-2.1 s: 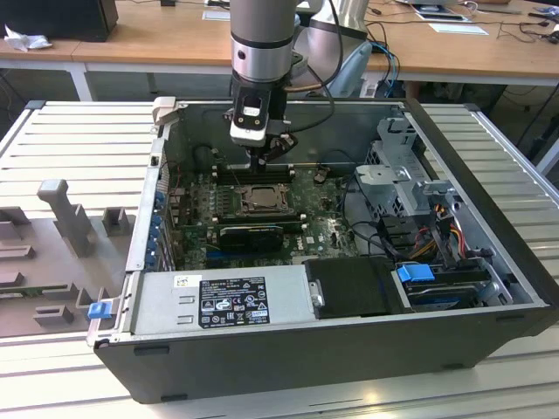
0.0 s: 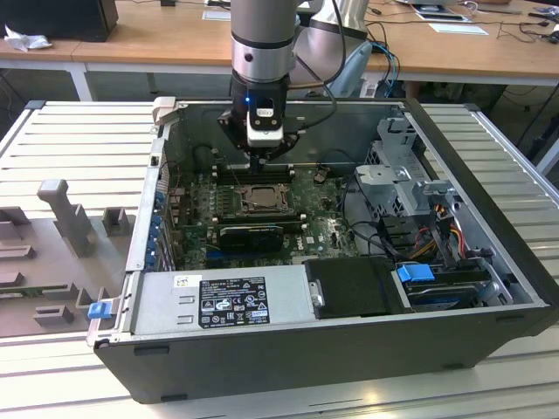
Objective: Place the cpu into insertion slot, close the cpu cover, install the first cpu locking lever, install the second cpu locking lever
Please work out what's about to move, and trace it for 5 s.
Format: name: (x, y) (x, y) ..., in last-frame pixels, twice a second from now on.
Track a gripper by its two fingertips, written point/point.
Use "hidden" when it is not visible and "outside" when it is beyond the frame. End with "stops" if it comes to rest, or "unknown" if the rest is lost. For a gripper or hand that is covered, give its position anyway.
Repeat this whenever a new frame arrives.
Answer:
gripper: (256, 172)/(256, 172) (256, 172)/(256, 172) (256, 172)/(256, 172) (256, 172)/(255, 172) (255, 173)/(255, 172) (255, 173)/(255, 172) (255, 173)/(254, 173) (253, 173)/(253, 173) (244, 174)/(244, 174) (240, 174)/(239, 174) (236, 176)/(236, 176)

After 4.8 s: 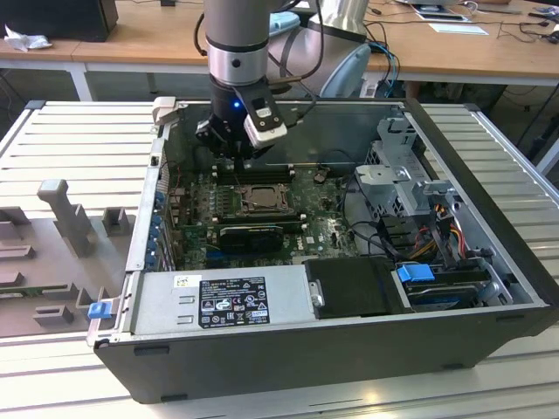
first metal CPU locking lever: (233, 173) (233, 173) (233, 173) (233, 173) (246, 175) (259, 178) (259, 178) (259, 178) (259, 180) stops
gripper: (239, 175)/(239, 175) (228, 176)/(228, 176) (221, 173)/(220, 173) (220, 167)/(220, 167) (232, 167)/(231, 167) (247, 169)/(247, 169) (255, 169)/(254, 169) (259, 171)/(259, 171) (266, 173)/(266, 173) (267, 174)/(267, 174) (269, 177)/(268, 177)

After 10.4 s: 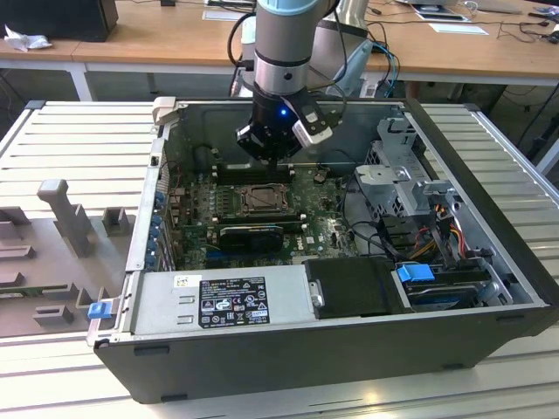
gripper: (271, 174)/(271, 174) (272, 178)/(271, 178) (272, 173)/(272, 173) (273, 176)/(273, 176) (274, 181)/(274, 181) (275, 186)/(274, 186) (275, 191)/(275, 191) (276, 194)/(275, 194) (275, 198)/(274, 198) (259, 203)/(259, 203) (253, 207)/(252, 207)

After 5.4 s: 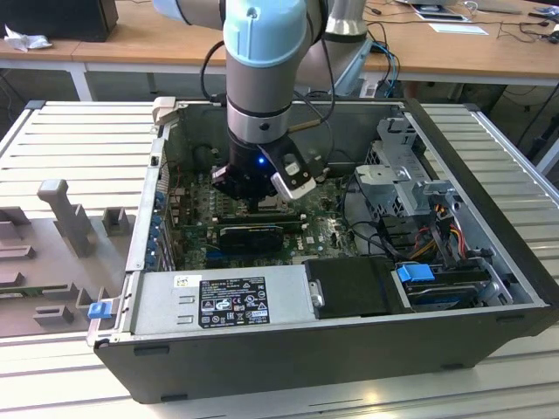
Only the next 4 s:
gripper: (253, 210)/(252, 210) (248, 212)/(248, 212) (244, 212)/(244, 212) (243, 211)/(243, 211) (242, 210)/(242, 210) (242, 208)/(241, 208) (242, 200)/(242, 200) (246, 194)/(246, 194) (263, 192)/(262, 192)

